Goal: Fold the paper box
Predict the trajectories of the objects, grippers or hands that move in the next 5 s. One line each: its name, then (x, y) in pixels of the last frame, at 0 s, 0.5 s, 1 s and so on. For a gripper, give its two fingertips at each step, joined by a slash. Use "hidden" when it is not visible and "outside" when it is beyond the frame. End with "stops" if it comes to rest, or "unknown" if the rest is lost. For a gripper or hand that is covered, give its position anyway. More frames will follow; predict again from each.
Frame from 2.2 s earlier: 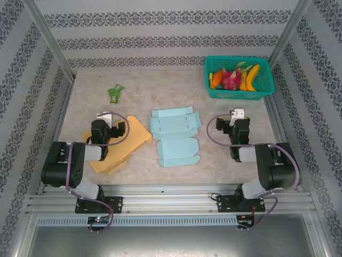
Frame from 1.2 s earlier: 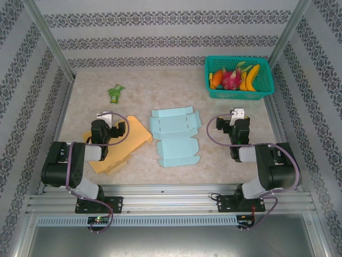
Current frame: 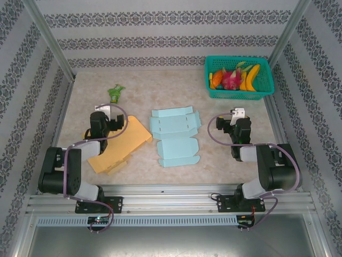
light blue paper box: (176, 135) (176, 135) (176, 135) (176, 135) (177, 138) (178, 140) (182, 138) (185, 137) stops
robot's left gripper: (101, 116)/(119, 116) (96, 111)/(115, 107) (129, 109)/(149, 110) (143, 124)/(159, 127) (147, 125)/(156, 126) (154, 125)/(154, 125) (160, 119)/(160, 119) (162, 120)/(162, 120) (161, 120)/(161, 121) (161, 123)/(161, 123) (161, 123)/(161, 123)
robot's right gripper: (221, 116)/(239, 116) (224, 107)/(244, 109) (217, 103)/(238, 104) (216, 106)/(236, 107) (215, 108)/(234, 109) (210, 106)/(227, 106) (185, 93)/(192, 82) (195, 111)/(196, 104) (198, 116)/(199, 111) (199, 119)/(199, 115) (201, 121)/(202, 118)

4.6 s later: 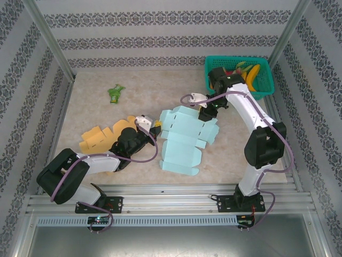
light blue paper box: (185, 139) (185, 138) (186, 138) (185, 138) (185, 139) (184, 139) (187, 139) (190, 139) stops
robot's left gripper: (161, 123)/(161, 123) (161, 124)/(161, 124) (162, 124)/(163, 124) (160, 124)/(160, 124) (160, 124)/(160, 124) (160, 124)/(160, 124) (156, 122)/(158, 123) (165, 127)/(167, 128) (175, 126)/(176, 126) (170, 119)/(170, 119) (180, 119)/(180, 119)
robot's right gripper: (200, 119)/(200, 115) (201, 121)/(201, 119) (203, 122)/(203, 119) (206, 120)/(206, 112) (204, 121)/(204, 112) (203, 119)/(203, 114) (203, 118)/(203, 118) (207, 113)/(207, 113) (208, 118)/(208, 118) stops

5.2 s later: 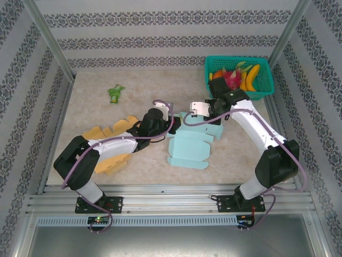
light blue paper box: (192, 138) (192, 134) (192, 133) (191, 134) (194, 136) (194, 140) (194, 145) (191, 144) (187, 139) (185, 137) (185, 137)
robot's left gripper: (181, 120)/(181, 120) (164, 128)/(164, 128) (169, 129)/(169, 129) (176, 128)/(176, 128) (159, 130)/(161, 130) (156, 132)/(160, 134) (159, 136)/(162, 137) (163, 136)/(166, 138) (156, 128)/(160, 130) (151, 128)/(156, 130) (157, 133)/(161, 135)
robot's right gripper: (205, 118)/(205, 118) (206, 115)/(206, 115) (206, 114)/(206, 114) (205, 115)/(205, 115) (206, 115)/(206, 115) (200, 117)/(200, 117) (198, 120)/(198, 120) (197, 120)/(197, 120) (189, 111)/(189, 111) (188, 115)/(188, 115) (188, 115)/(188, 115)

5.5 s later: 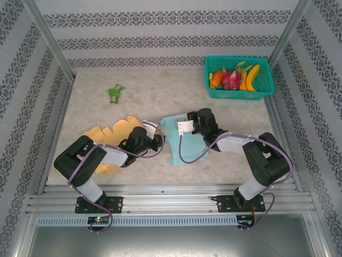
light blue paper box: (186, 137) (185, 136) (184, 135) (185, 136) (183, 136) (183, 136) (181, 135) (179, 135) (177, 134) stops
robot's left gripper: (161, 133)/(165, 136) (163, 131)/(167, 133) (160, 128)/(165, 130) (167, 128)/(171, 130) (164, 126)/(171, 128) (164, 125)/(171, 127) (163, 123)/(166, 124) (159, 122)/(160, 122) stops

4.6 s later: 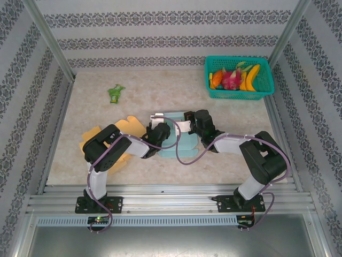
robot's right gripper: (185, 115)/(185, 115) (184, 115)/(184, 115) (184, 115)/(184, 115) (185, 115)/(185, 115) (184, 116)/(184, 114) (184, 115)/(186, 107) (190, 110)/(200, 107) (186, 118)/(196, 118) (184, 117)/(193, 118) (177, 114)/(185, 116) (186, 123)/(195, 125)

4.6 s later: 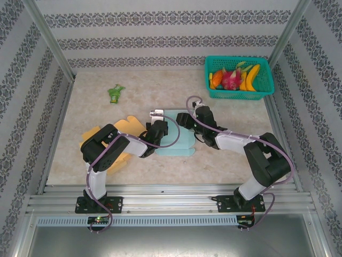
light blue paper box: (175, 132) (176, 132) (176, 132) (176, 133) (175, 133) (174, 132) (172, 133) (172, 136) stops
robot's right gripper: (178, 116)/(186, 118) (188, 123)/(196, 124) (190, 125)/(199, 126) (180, 126)/(188, 126) (175, 127)/(184, 126) (190, 127)/(199, 126) (211, 129)/(222, 129) (197, 131)/(207, 129) (195, 131)/(204, 128) (188, 133)/(195, 130) (181, 132)/(188, 129)

